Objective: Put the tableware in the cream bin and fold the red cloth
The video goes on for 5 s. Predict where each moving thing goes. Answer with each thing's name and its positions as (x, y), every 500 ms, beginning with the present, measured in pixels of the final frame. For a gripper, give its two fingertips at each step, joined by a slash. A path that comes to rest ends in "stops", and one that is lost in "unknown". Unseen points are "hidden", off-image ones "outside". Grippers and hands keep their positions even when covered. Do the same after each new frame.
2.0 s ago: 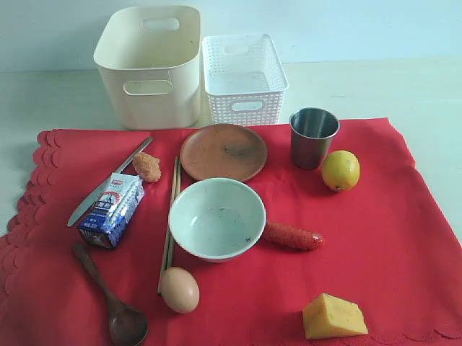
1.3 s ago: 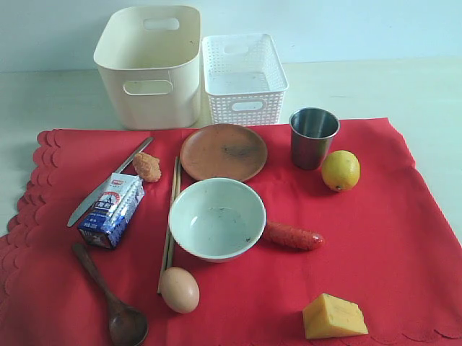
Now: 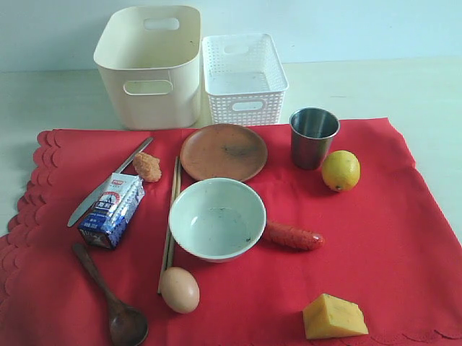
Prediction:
yellow lemon: (341, 171) (341, 171) (341, 171) (341, 171) (341, 171) (341, 171) (341, 171) (341, 171) (342, 171) (351, 168) (366, 149)
black robot gripper: outside outside outside outside outside (421, 160)/(425, 139) (361, 166)/(366, 142) (325, 172)/(327, 146) (323, 177)/(318, 151) (329, 177)/(321, 150) (342, 159)/(338, 129)

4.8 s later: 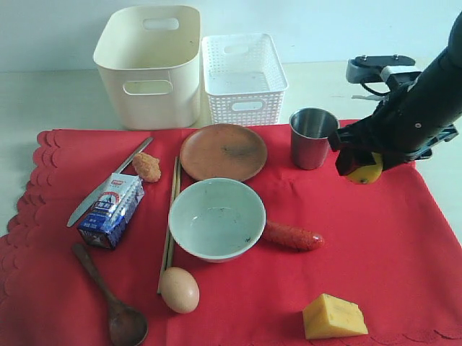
yellow lemon: (363, 164) (371, 128) (341, 70) (279, 56) (243, 50) (243, 71) (242, 89) (238, 94) (244, 93) stops
black robot gripper: (339, 174)/(331, 146) (345, 138)/(349, 105) (318, 81)/(329, 48) (259, 65)/(260, 39) (224, 58)/(216, 40) (227, 78)/(216, 64) (228, 91)/(216, 80) (227, 79)/(227, 67) (236, 66)/(275, 55) (247, 57)/(290, 47) (272, 70)/(309, 59)

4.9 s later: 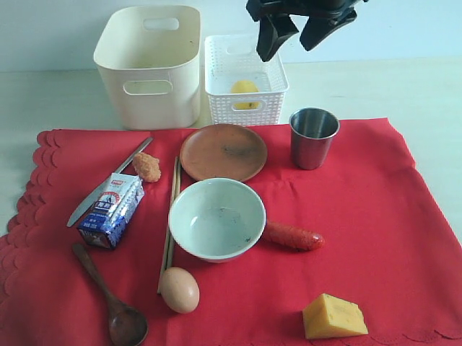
yellow cheese wedge: (334, 318) (334, 318) (334, 318) (334, 318) (334, 318) (334, 318) (334, 318) (334, 318) (334, 318) (330, 306) (318, 286)
black robot gripper: (264, 61)/(308, 50) (301, 110)/(315, 97) (331, 161)/(325, 146) (347, 219)/(342, 184) (354, 267)/(354, 205) (351, 294)/(343, 233) (348, 321)/(331, 260) (341, 339)/(322, 280) (331, 344)/(315, 288) (324, 322)/(318, 287) (307, 299)/(314, 265)

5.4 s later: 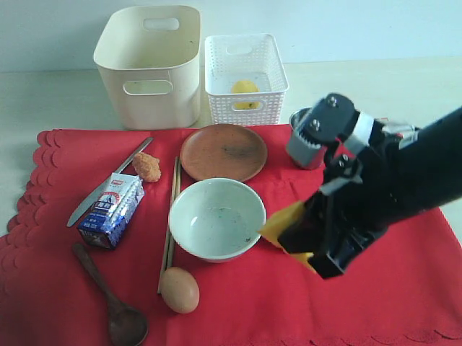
yellow cheese wedge: (295, 235) (252, 157) (209, 78) (221, 68) (247, 74) (262, 82) (259, 94) (258, 99) stops
black robot gripper: (282, 244)/(300, 214) (239, 161)/(246, 134) (196, 79)/(193, 54) (206, 66)/(199, 49) (229, 71)/(221, 61) (245, 72)/(234, 66) (248, 65)/(233, 57) (248, 49)/(231, 43) (237, 74)/(227, 66) (236, 110)/(242, 100) (248, 136)/(273, 127)

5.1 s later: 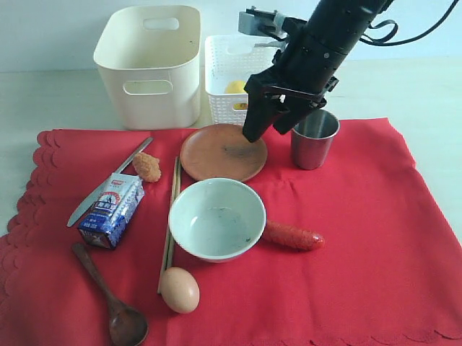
red sausage: (291, 236) (291, 236) (291, 236) (291, 236) (291, 236) (291, 236) (291, 236) (290, 235) (290, 235) (290, 237) (303, 232)
black robot gripper: (250, 141)/(279, 133) (261, 140)/(290, 130) (288, 160)/(321, 149) (320, 210)/(310, 198) (309, 229)/(302, 199) (299, 248)/(296, 205) (292, 254)/(292, 215) (281, 245)/(282, 216) (280, 244)/(281, 219) (283, 247)/(283, 224) (298, 243)/(299, 220)

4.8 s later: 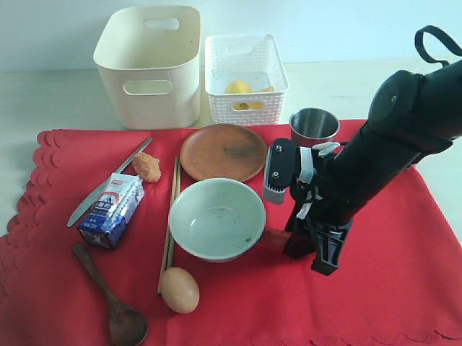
red sausage: (292, 242) (321, 218) (305, 179) (269, 94) (234, 55) (241, 59) (249, 75) (261, 88) (259, 92) stops
black robot gripper: (286, 253)/(287, 229) (315, 229)/(318, 205) (296, 190)/(306, 165) (257, 105)/(260, 83) (222, 60)/(214, 40) (231, 59)/(224, 40) (233, 68)/(226, 52) (236, 62)/(244, 54) (235, 48)/(267, 49) (238, 42)/(271, 45) (240, 30)/(274, 33)

